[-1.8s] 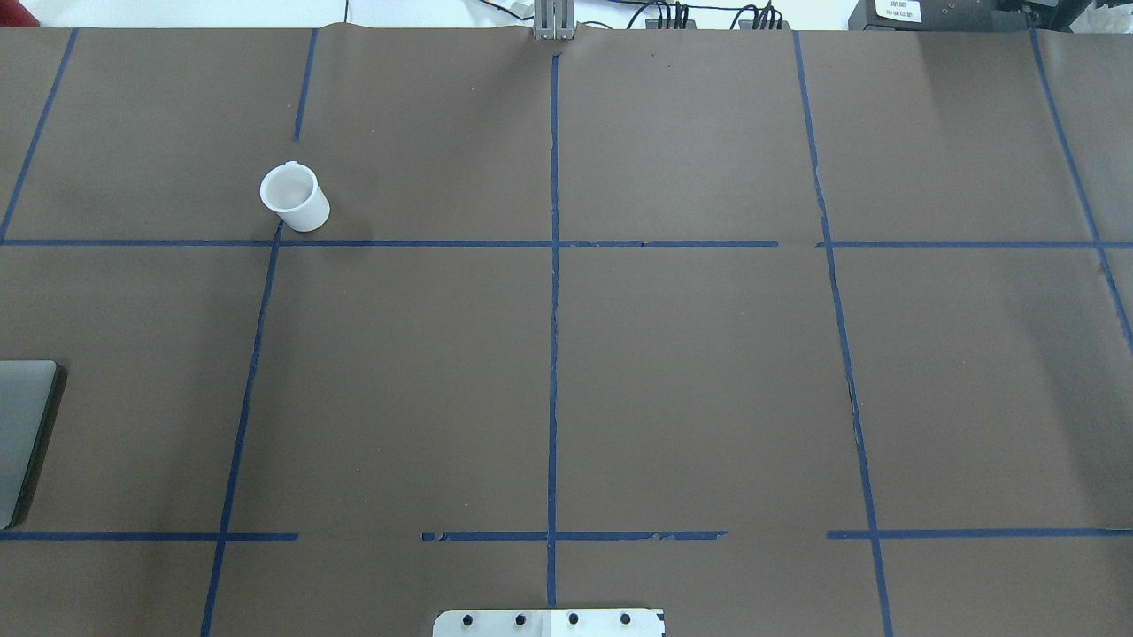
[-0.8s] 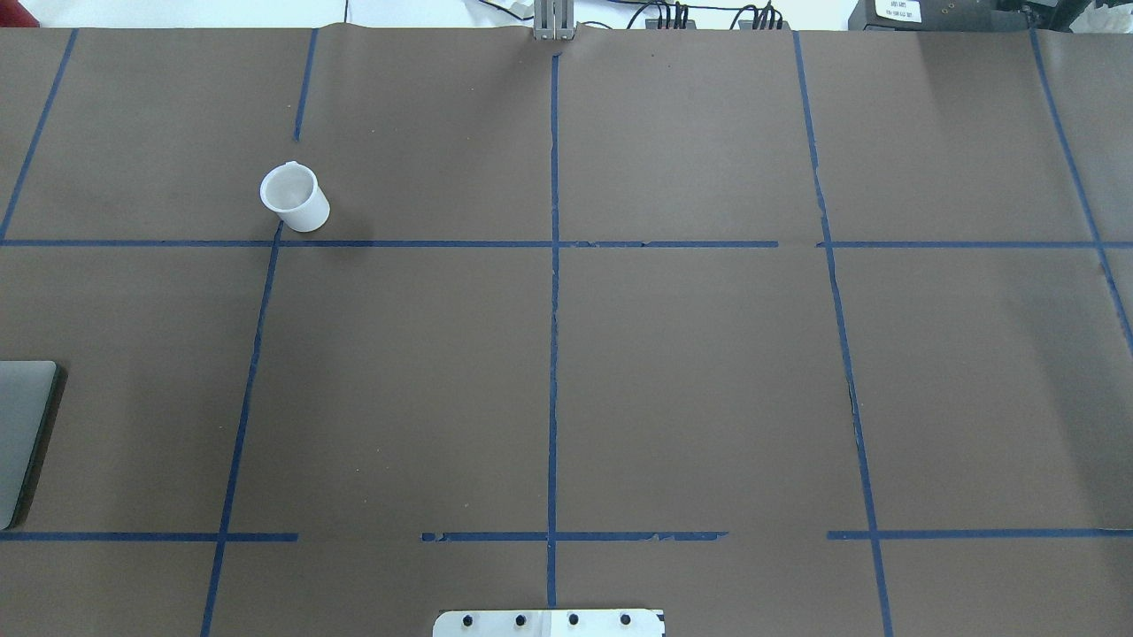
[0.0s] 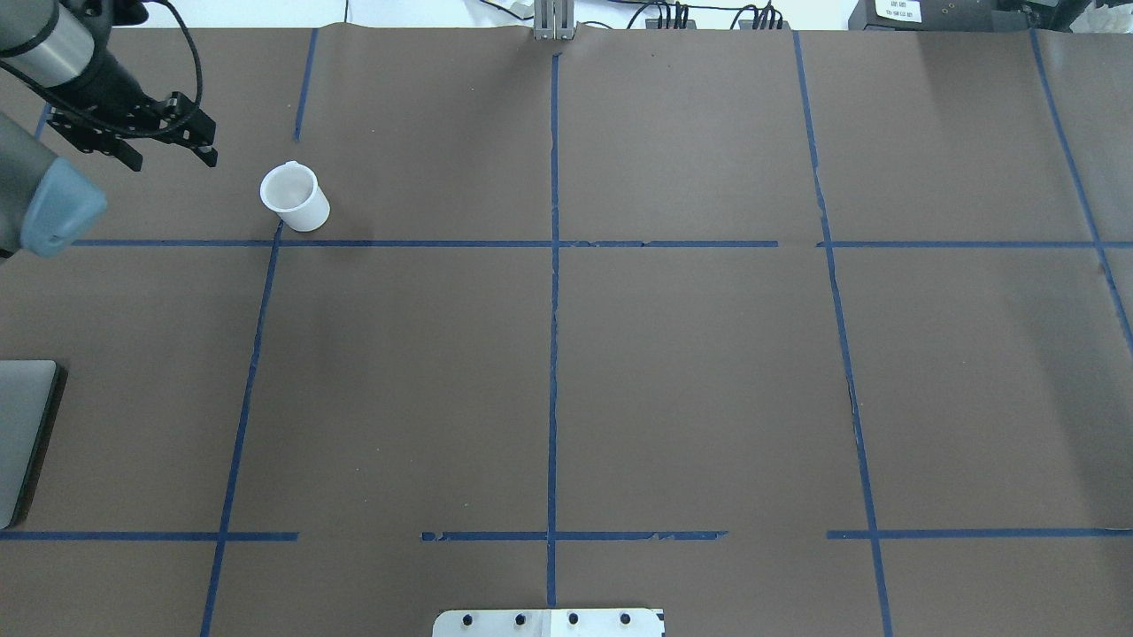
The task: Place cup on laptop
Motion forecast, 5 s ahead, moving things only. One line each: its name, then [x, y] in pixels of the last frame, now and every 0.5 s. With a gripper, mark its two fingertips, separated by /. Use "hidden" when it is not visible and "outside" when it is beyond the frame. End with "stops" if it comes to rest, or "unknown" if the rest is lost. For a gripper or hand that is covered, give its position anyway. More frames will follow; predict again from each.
white cup: [294, 196] [294, 196] [294, 196] [294, 198] [295, 207] [294, 216] [284, 194] [185, 174] [108, 161] hidden hidden
robot's left gripper: [161, 165]/[227, 161] [224, 170]/[287, 162] [262, 173]/[321, 164] [277, 191]/[331, 185] [287, 198]/[330, 194] [308, 203]/[317, 201] [299, 183]/[309, 182] [230, 145]/[240, 143] [83, 161]/[94, 162] outside outside

